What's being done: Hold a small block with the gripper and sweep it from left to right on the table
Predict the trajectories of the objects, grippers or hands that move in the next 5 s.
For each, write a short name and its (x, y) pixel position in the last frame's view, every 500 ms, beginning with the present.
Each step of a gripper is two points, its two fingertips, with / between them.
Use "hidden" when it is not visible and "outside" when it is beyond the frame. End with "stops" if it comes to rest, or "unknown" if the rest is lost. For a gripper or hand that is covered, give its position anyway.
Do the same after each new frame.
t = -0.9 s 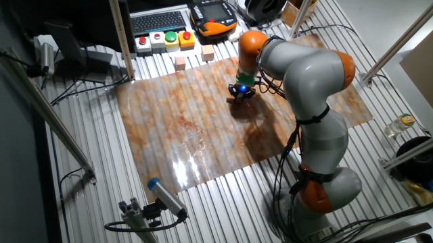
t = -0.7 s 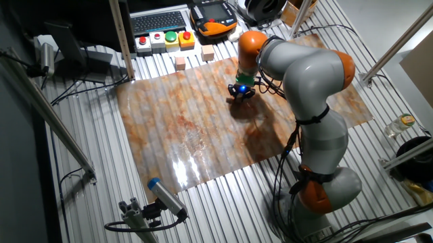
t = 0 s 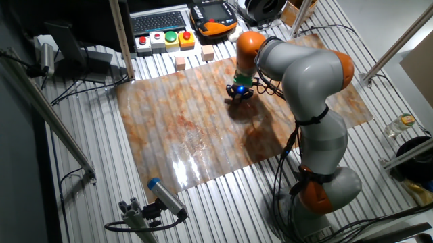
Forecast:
small wooden block: (237, 100) (235, 101) (233, 102) (232, 103) (231, 103) (230, 104) stops
gripper: (233, 100)/(238, 101) (232, 100)/(237, 101) (230, 101)/(235, 103) (228, 103)/(233, 104) (227, 103)/(232, 105) (226, 104)/(231, 106) (224, 105)/(229, 107) (225, 106)/(230, 108) (224, 102)/(234, 107) (230, 97)/(243, 101) (241, 98)/(248, 98)

